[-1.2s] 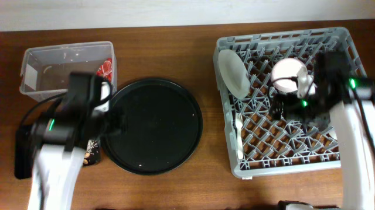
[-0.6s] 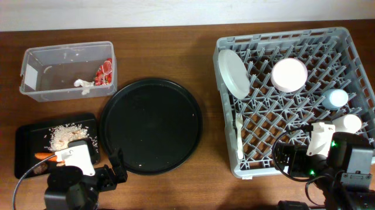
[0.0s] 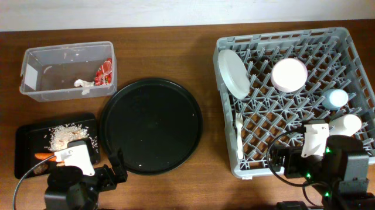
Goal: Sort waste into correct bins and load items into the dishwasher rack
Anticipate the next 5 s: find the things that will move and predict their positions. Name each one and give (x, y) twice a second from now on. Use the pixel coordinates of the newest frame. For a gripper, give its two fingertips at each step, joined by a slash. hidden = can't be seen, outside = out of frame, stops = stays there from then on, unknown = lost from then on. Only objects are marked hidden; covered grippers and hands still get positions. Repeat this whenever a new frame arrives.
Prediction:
robot's left gripper: (86, 158)/(120, 150) (87, 158)/(120, 150) (87, 158)/(120, 150) (87, 158)/(120, 150) (87, 158)/(120, 150) (87, 158)/(120, 150) (81, 160)/(114, 149) (88, 136)/(118, 129) (91, 135)/(123, 132) stops
robot's right gripper: (268, 145)/(302, 143) (263, 130)/(295, 125) (259, 128)/(290, 122) stops

